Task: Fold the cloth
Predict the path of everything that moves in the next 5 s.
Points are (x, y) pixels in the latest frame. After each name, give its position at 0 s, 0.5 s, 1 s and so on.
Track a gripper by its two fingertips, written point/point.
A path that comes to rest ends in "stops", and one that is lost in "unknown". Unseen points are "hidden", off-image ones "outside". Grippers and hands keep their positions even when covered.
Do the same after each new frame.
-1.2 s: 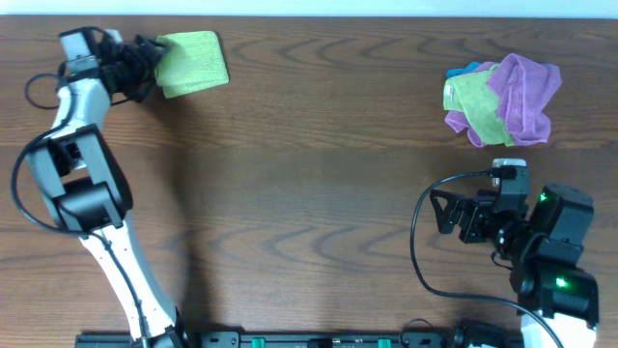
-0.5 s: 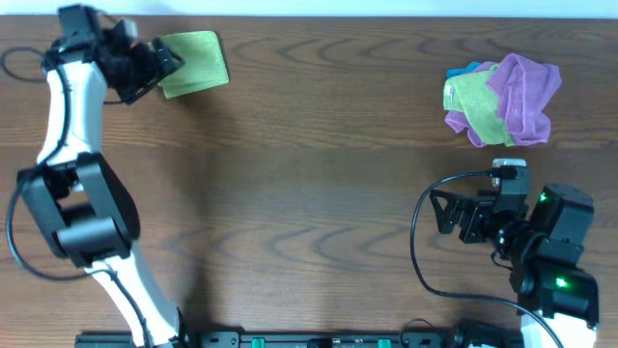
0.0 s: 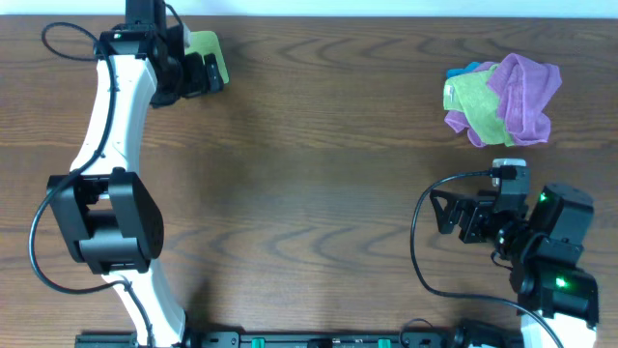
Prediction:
robot's left gripper: (182, 97)/(221, 87) (160, 97)/(207, 88) (148, 125)/(198, 119) (150, 203)/(200, 198) (152, 234)/(200, 230) (142, 251)/(191, 243) stops
robot's right gripper: (432, 192)/(476, 192) (432, 192)/(476, 192) (432, 192)/(476, 192) (432, 192)/(475, 192) (432, 192)/(475, 192) (432, 192)/(475, 192) (432, 192)/(475, 192) (432, 192)/(475, 192) (432, 206)/(480, 201) (422, 232)/(471, 224) (424, 237)/(473, 233)

